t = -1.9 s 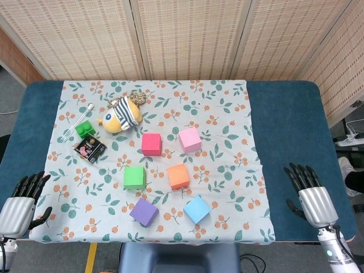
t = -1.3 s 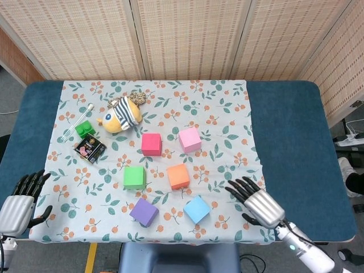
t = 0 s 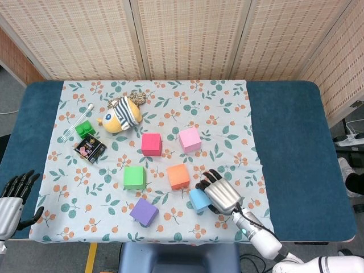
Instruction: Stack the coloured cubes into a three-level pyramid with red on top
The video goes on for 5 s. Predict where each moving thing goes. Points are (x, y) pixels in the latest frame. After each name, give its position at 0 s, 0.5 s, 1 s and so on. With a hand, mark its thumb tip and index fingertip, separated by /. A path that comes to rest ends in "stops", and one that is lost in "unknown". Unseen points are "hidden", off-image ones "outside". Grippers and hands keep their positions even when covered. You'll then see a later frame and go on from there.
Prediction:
light blue cube: (200, 200) (207, 169) (201, 167) (197, 173) (194, 177) stops
left robot hand: (42, 208)/(40, 174) (45, 209)/(44, 176) (45, 209)/(44, 176) (44, 209)/(43, 176) (44, 209)/(42, 176) (43, 209)/(42, 176) (44, 210)/(42, 176) (56, 211)/(57, 178) (79, 210)/(84, 178) (111, 201)/(122, 172) (123, 195)/(134, 167)
right robot hand: (210, 206)/(197, 186) (213, 177)/(206, 156) (206, 176)/(200, 155) (202, 182)/(195, 161) (199, 185)/(193, 164) (199, 186)/(191, 164) (199, 186)/(190, 160) (212, 189)/(202, 159) (240, 196)/(233, 164) (278, 207)/(276, 174) (276, 208)/(273, 175)

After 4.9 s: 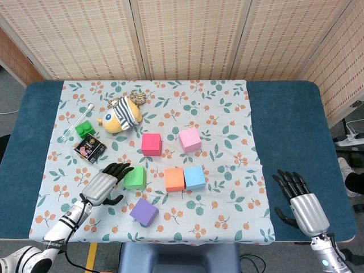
green cube: (135, 177) (135, 177) (137, 177) (143, 180) (149, 181) (157, 182) stops
left robot hand: (122, 196)/(134, 168) (126, 191)/(136, 164) (131, 189)/(139, 160) (136, 192)/(144, 161) (143, 193)/(151, 163) (151, 193)/(158, 164) (154, 193)/(161, 164) (154, 193)/(162, 164) (156, 194)/(164, 165) (144, 193)/(151, 163) (111, 190)/(115, 158)
right robot hand: (276, 208)/(273, 175) (277, 207)/(273, 175) (277, 208)/(273, 175) (275, 209)/(272, 176) (275, 209)/(271, 176) (275, 209)/(271, 176) (276, 208)/(272, 175) (276, 208)/(271, 175) (275, 208)/(272, 175) (267, 210)/(259, 179) (246, 216)/(228, 191)

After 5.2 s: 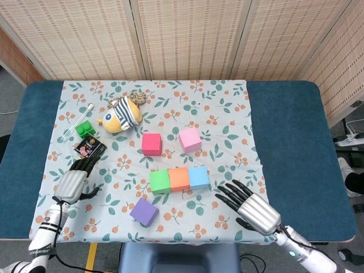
purple cube: (144, 212) (144, 212) hidden hidden (146, 204) (157, 188) (162, 180) (166, 176) (168, 176) hidden (169, 177)
left robot hand: (98, 188)/(100, 156) (72, 192)/(71, 161) (66, 192)/(63, 162) (63, 192)/(59, 161) (64, 192)/(61, 161) (67, 193)/(64, 162) (68, 194)/(66, 163) (70, 194)/(69, 164) stops
right robot hand: (237, 219)/(216, 195) (182, 214)/(161, 202) (149, 217)/(131, 207) (145, 221)/(129, 209) (147, 214)/(132, 202) (160, 197)/(144, 181) (166, 189)/(149, 174) (171, 186)/(153, 172) (174, 185)/(157, 173) (176, 184)/(158, 178) (177, 185)/(156, 184)

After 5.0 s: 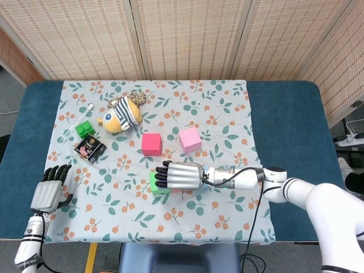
right robot hand: (177, 185)/(156, 184) (177, 184)/(156, 182) (178, 183)/(157, 181) (178, 184)/(156, 181) (180, 184)/(150, 181) (180, 184)/(148, 181) (184, 182)/(151, 170) (188, 181)/(155, 156) (191, 189)/(169, 153) (183, 193)/(166, 156) (176, 192)/(164, 158)

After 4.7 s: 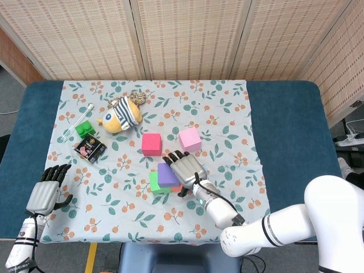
right robot hand: (179, 195)/(163, 158) (174, 190)/(164, 159) (173, 188)/(165, 160) (175, 185)/(165, 159) (177, 186)/(166, 160) (177, 187)/(165, 161) (175, 187)/(163, 161) (173, 186)/(162, 160) (172, 184)/(161, 158) (173, 185)/(159, 154) (183, 169)/(171, 137)

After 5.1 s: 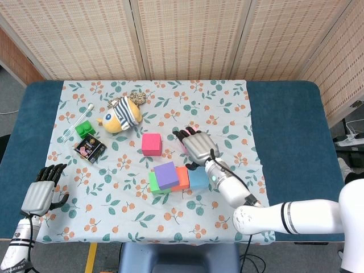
light pink cube: (190, 140) (190, 140) (190, 140) (190, 140) (188, 140) (190, 145) (195, 158) (191, 169) (188, 172) (187, 173) (187, 175)
right robot hand: (186, 165)/(173, 133) (202, 146)/(188, 116) (196, 150)/(181, 122) (196, 150)/(186, 127) (193, 148)/(184, 127) (197, 154)/(188, 131) (203, 167)/(193, 143) (198, 178)/(188, 154) (195, 181)/(184, 157) (193, 182)/(182, 157) (193, 183)/(182, 157)

